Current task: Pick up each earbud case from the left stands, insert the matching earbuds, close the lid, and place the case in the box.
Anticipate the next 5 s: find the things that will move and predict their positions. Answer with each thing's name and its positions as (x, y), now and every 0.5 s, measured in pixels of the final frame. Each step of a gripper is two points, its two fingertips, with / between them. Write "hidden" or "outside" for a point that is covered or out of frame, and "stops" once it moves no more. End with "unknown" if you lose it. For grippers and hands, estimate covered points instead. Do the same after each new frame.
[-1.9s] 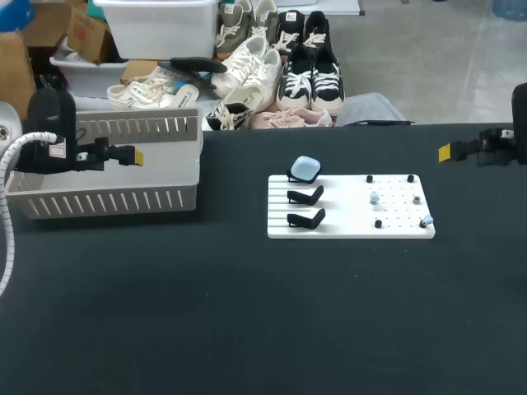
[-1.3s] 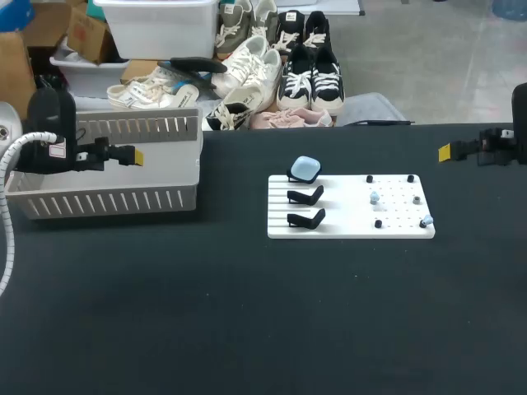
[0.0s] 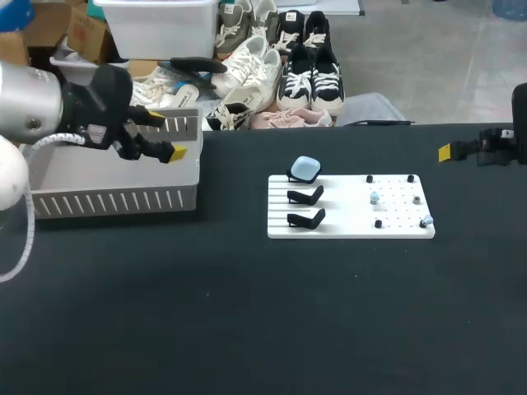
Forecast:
robot's left gripper: (161, 123)/(182, 152) (205, 123)/(215, 158) (236, 127)/(245, 160) (237, 126)/(246, 159) (247, 129)/(257, 163) (265, 134)/(272, 167) (279, 143)/(284, 173) (285, 148)/(291, 177) (292, 150)/(296, 179) (296, 154)/(301, 182) (299, 156)/(303, 181)

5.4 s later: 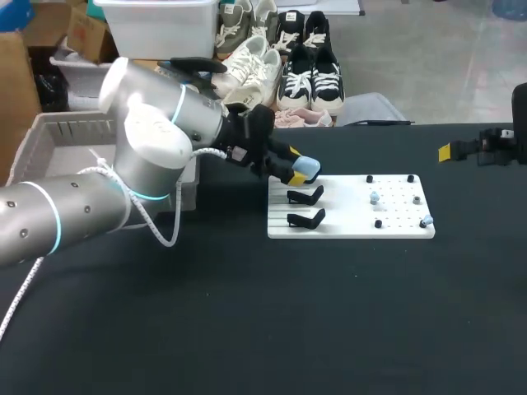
light blue earbud case: (306, 168) (306, 168) (306, 165) (306, 158) (313, 149) (328, 140) (340, 139) (348, 141) (350, 144) (351, 150) (359, 168)
robot's left gripper: (300, 160)/(304, 179) (301, 163)/(304, 178) (301, 167)/(303, 176) (301, 163)/(303, 170) (307, 151)/(308, 159) (321, 142)/(324, 150) (340, 140)/(342, 149) (347, 142)/(348, 151) (345, 146)/(346, 155) (348, 152)/(348, 163) (356, 172)/(358, 183)
robot's right gripper: (442, 156)/(478, 159) (442, 156)/(478, 159) (442, 156)/(478, 159) (442, 156)/(478, 159) (442, 156)/(478, 159) (401, 153)/(434, 150) (360, 150)/(391, 146) (357, 143)/(385, 141) (360, 123)/(388, 119) (387, 133)/(418, 129) (413, 167)/(445, 162)

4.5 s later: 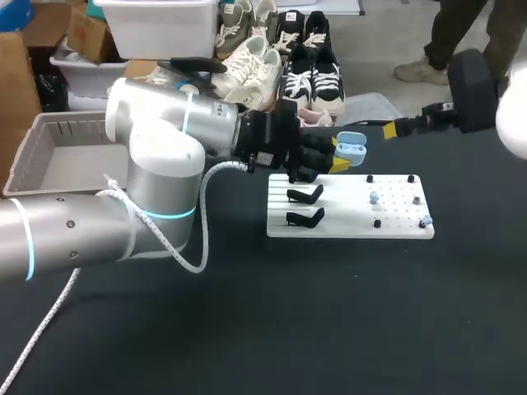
light blue earbud case: (351, 150) (359, 168) (349, 178) (346, 176) stops
robot's left gripper: (348, 152)/(348, 163) (356, 172)/(358, 183) (346, 181)/(349, 192) (343, 180)/(344, 191) stops
robot's right gripper: (387, 133)/(418, 129) (413, 167)/(445, 162) (419, 180)/(452, 175) (420, 183)/(453, 179) (427, 192)/(459, 184) (428, 214)/(461, 198) (418, 225)/(456, 206) (419, 224)/(452, 207) (423, 223)/(447, 209) (422, 229)/(442, 218) (420, 227)/(441, 217)

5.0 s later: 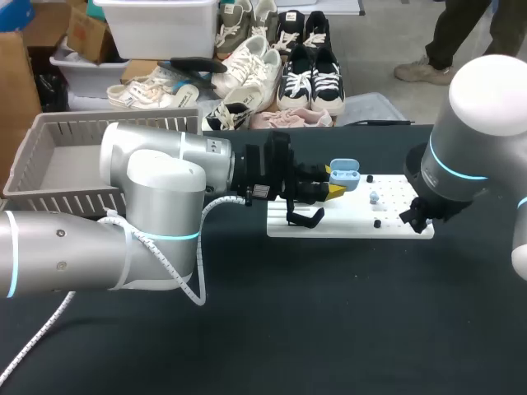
light blue earbud: (427, 221) hidden hidden hidden hidden hidden hidden hidden (372, 163) (355, 160) (349, 163)
robot's right gripper: (420, 227)/(441, 217) (422, 226)/(438, 219) (424, 226)/(436, 220) (425, 224)/(432, 221) (427, 219)/(434, 216) (433, 218)/(440, 215) (434, 211)/(442, 209) (416, 197)/(426, 198) (379, 168)/(387, 172) (352, 161)/(360, 164) (348, 162)/(357, 163)

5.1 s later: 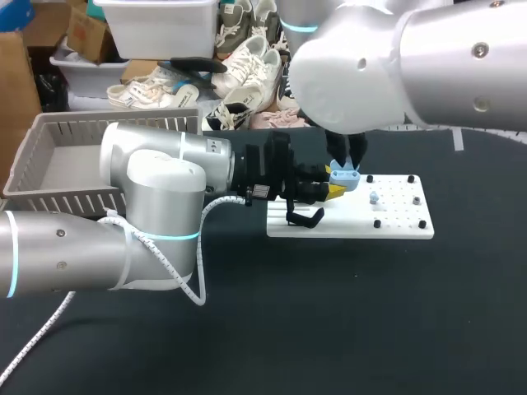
light blue earbud: (348, 164) (351, 166) (352, 167) (352, 167) (352, 168) (351, 170) (350, 173) stops
robot's right gripper: (348, 164)/(356, 165) (351, 168)/(359, 169) (351, 170)/(360, 171) (352, 169)/(360, 170) (350, 170)/(359, 172) (350, 172)/(359, 173) (349, 174)/(358, 176) (349, 175)/(357, 177) (341, 171)/(358, 173) (350, 169)/(370, 172) (374, 182)/(394, 186)

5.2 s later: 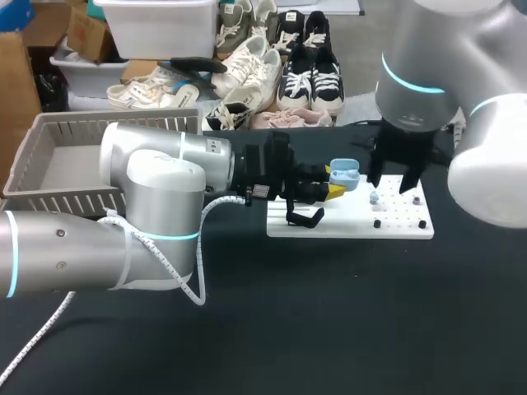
light blue earbud case: (344, 175) (342, 175) (332, 172) (318, 164) (313, 162) (308, 161) stops
light blue earbud: (351, 175) (349, 175) (339, 172) (326, 164) (320, 162) (315, 161) stops
robot's left gripper: (341, 179)/(343, 189) (341, 178)/(343, 189) (329, 175)/(330, 186) (316, 166)/(318, 176) (315, 167)/(316, 177) (305, 165)/(305, 175) stops
robot's right gripper: (381, 184)/(401, 189) (387, 189)/(407, 194) (388, 189)/(408, 195) (382, 191)/(402, 197) (371, 196)/(392, 203) (371, 202)/(392, 210) (367, 199)/(387, 207) (363, 196)/(382, 204) (366, 197)/(384, 205) (367, 198)/(383, 205) (370, 199)/(383, 206)

